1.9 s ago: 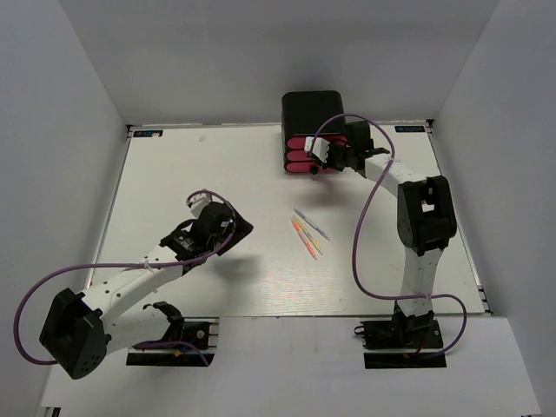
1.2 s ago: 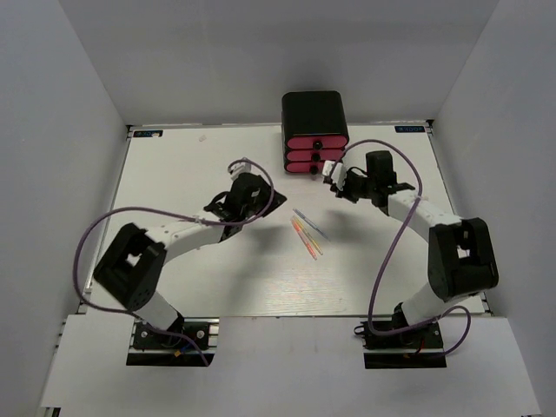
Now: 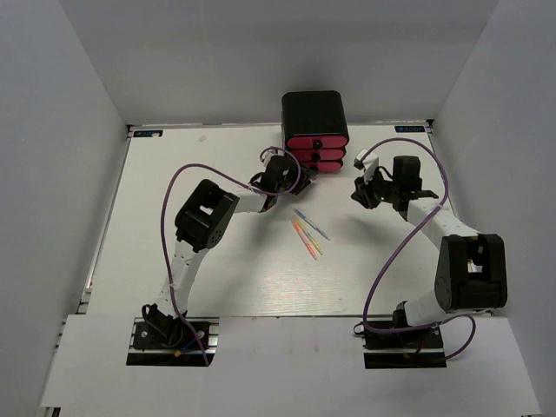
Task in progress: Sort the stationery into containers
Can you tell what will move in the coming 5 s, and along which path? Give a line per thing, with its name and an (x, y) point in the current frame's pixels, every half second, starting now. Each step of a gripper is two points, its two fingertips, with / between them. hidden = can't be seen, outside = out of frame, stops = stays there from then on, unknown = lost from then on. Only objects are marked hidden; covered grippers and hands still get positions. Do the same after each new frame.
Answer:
pink bottom drawer: (314, 162) (314, 162) (314, 162) (314, 163) (314, 164) (314, 170) (314, 174) stops
orange pen: (304, 240) (304, 240) (304, 240) (304, 240) (304, 240) (304, 240) (304, 240) (300, 242) (296, 243) (292, 246) (288, 250)
robot's left gripper: (309, 180)/(315, 172) (308, 177)/(314, 168) (309, 172)/(314, 164) (310, 170)/(314, 164) (310, 170)/(314, 165) (310, 180)/(313, 176) (306, 192)/(312, 183) (300, 194)/(308, 185) (273, 209)/(284, 200) (246, 237)/(259, 228) (241, 253)/(255, 243)
robot's right gripper: (352, 196)/(355, 192) (352, 197)/(356, 193) (351, 199)/(355, 195) (351, 200)/(355, 195) (350, 200)/(354, 195) (349, 204)/(353, 199) (345, 207)/(351, 200) (340, 221)/(343, 210) (325, 240)/(326, 228) (317, 237)/(319, 227) (317, 228)/(317, 228)

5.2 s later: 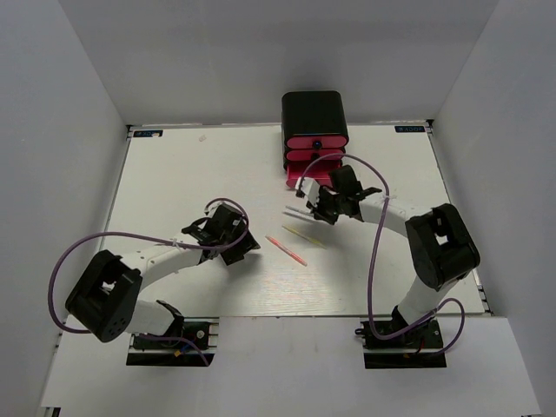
blue pen: (305, 213) (309, 175) stops
orange pen: (287, 251) (282, 256) (278, 261) (276, 265) (276, 265) (276, 264) (276, 262) (282, 247) (298, 210) (314, 173) (316, 165)
robot's left gripper: (243, 256)/(258, 246) (244, 258)/(259, 248) (246, 259)/(261, 249) (246, 261)/(262, 251) (249, 262)/(262, 254) (262, 260)/(274, 252) (273, 260)/(275, 259) (273, 245)/(275, 245) (299, 198)/(300, 197) (309, 164)/(310, 163) (306, 161)/(307, 160)
robot's right gripper: (315, 216)/(315, 216) (325, 172)/(325, 172) (326, 171)/(326, 171) (323, 169)/(324, 164) (323, 172)/(324, 166) (325, 186)/(327, 179) (326, 196)/(328, 189) (327, 205)/(329, 198) (332, 206)/(335, 199) (357, 196)/(357, 196) (361, 199)/(361, 199)

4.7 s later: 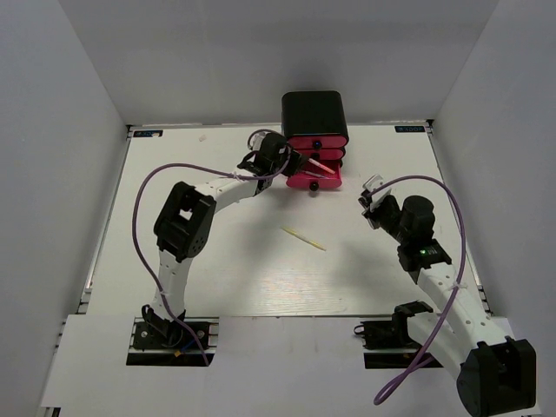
yellow pen: (304, 237) (304, 237) (304, 237) (304, 237) (303, 237) (303, 237) (302, 236) (306, 181) (308, 172) stops
robot's left gripper: (306, 159)/(307, 158) (305, 162)/(306, 161) (305, 164)/(308, 158) (309, 165)/(312, 159) (270, 188)/(284, 179) (232, 225)/(252, 212) (224, 232)/(245, 219) (224, 235)/(245, 222) stops
robot's right gripper: (360, 198)/(360, 198) (362, 198)/(362, 198) (361, 199)/(361, 199) (344, 214)/(353, 202) (319, 240)/(320, 222) (305, 246)/(307, 231) (305, 237)/(305, 236) (308, 183)/(309, 182) (315, 166)/(315, 165) (315, 170)/(315, 165) (315, 178)/(315, 178)

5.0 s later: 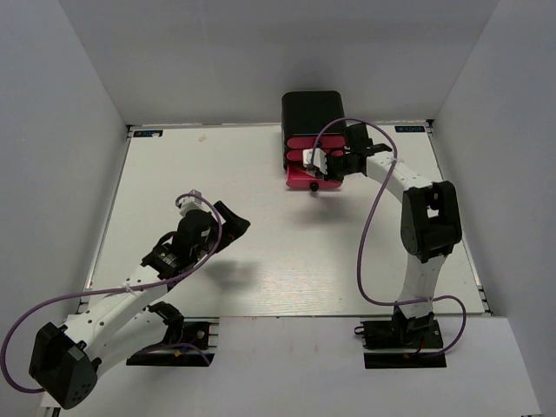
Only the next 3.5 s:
pink bottom drawer: (314, 175) (314, 175) (314, 174) (314, 172) (313, 169) (313, 163) stops
robot's right gripper: (315, 178)/(315, 178) (321, 187)/(321, 187) (325, 182)/(325, 182) (323, 179)/(323, 179) (319, 182)/(319, 182) (318, 171)/(318, 171) (320, 174)/(320, 174) (325, 191)/(328, 181)

